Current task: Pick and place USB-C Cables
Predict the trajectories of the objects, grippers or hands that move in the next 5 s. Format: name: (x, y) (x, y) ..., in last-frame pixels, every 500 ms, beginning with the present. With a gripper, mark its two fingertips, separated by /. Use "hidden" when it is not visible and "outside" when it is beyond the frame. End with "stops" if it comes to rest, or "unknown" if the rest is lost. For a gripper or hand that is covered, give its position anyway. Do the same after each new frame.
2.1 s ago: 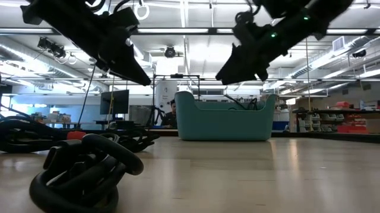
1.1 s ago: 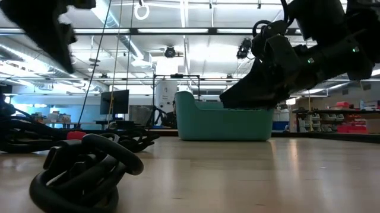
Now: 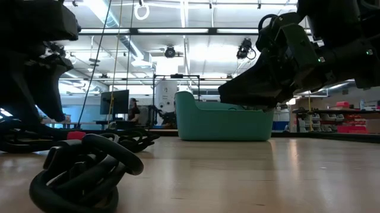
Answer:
black cable bundle with red strap: (74, 137) (72, 138) (123, 89) (155, 91) (187, 94) (201, 109) (209, 118) (209, 118) (209, 118) hidden (209, 118)
knotted black cable coil: (85, 175) (85, 175) (85, 175) (85, 175) (85, 175) (85, 175) (85, 175) (85, 175) (84, 175) (81, 175) (205, 105)
robot's left gripper: (59, 119)/(37, 123) (67, 154)/(59, 158) (125, 100)/(125, 99) (212, 64)/(214, 62) (197, 92)/(200, 91) (196, 96)/(200, 93) (196, 85)/(206, 77) (155, 47)/(158, 40) (90, 35)/(89, 30) (90, 26)/(91, 21) (87, 53)/(88, 46)
robot's right gripper: (218, 92)/(219, 100) (224, 93)/(223, 100) (282, 93)/(279, 100) (285, 87)/(284, 93) (285, 86)/(284, 93) (285, 86)/(284, 93) (286, 88)/(285, 94) (271, 62)/(267, 74) (158, 23)/(174, 48) (68, 130)/(125, 141) (215, 141)/(218, 136)

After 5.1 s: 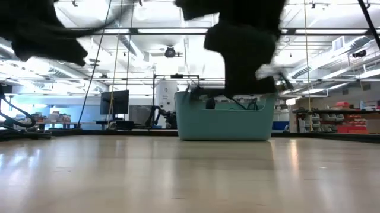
knotted black cable coil: (236, 88) (224, 91) hidden hidden hidden hidden hidden hidden hidden hidden hidden
small black cable bundle: (24, 135) (24, 135) (24, 135) (24, 135) (24, 135) (24, 135) (33, 135) (99, 115) (214, 56) (210, 102) hidden
robot's left gripper: (84, 61)/(86, 54) (80, 83)/(83, 77) (91, 92)/(96, 87) (69, 84)/(76, 86) (54, 103)/(65, 108) (27, 132)/(36, 139) (30, 138)/(32, 139) (98, 125)/(100, 123) (231, 41)/(233, 38) (206, 98)/(209, 97) (200, 101)/(209, 97)
robot's right gripper: (231, 104)/(233, 100) (217, 92)/(220, 92) (225, 121)/(235, 122) (219, 78)/(231, 78) (230, 78)/(237, 92) (233, 48)/(234, 71) outside/(280, 28) (340, 10)/(317, 49) (308, 33)/(307, 58) (304, 16)/(306, 38) (304, 16)/(306, 39)

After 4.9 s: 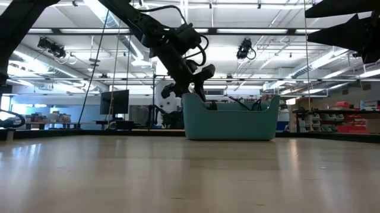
robot's left gripper: (198, 102)/(206, 99) (202, 52)/(212, 44) (172, 7)/outside (125, 32)/(125, 32) (93, 8)/(93, 8) (88, 20)/(88, 20) (90, 32)/(90, 32) (96, 36)/(96, 36) (96, 39)/(96, 39) (100, 51)/(98, 50) (94, 43)/(92, 41)
robot's right gripper: (304, 17)/(306, 39) (305, 13)/(305, 36) (330, 28)/(326, 36) (279, 7)/(279, 7) (294, 31)/(294, 31) (306, 29)/(306, 29) (300, 51)/(300, 51) (302, 39)/(302, 39) (302, 39)/(301, 40) (302, 39)/(301, 40) (304, 35)/(303, 36)

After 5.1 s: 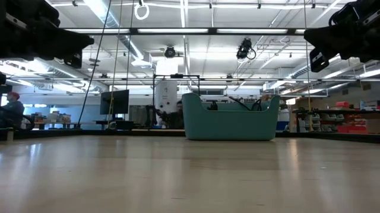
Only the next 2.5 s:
robot's right gripper: (304, 35)/(303, 36) (301, 37)/(300, 37) (301, 48)/(300, 48) stops

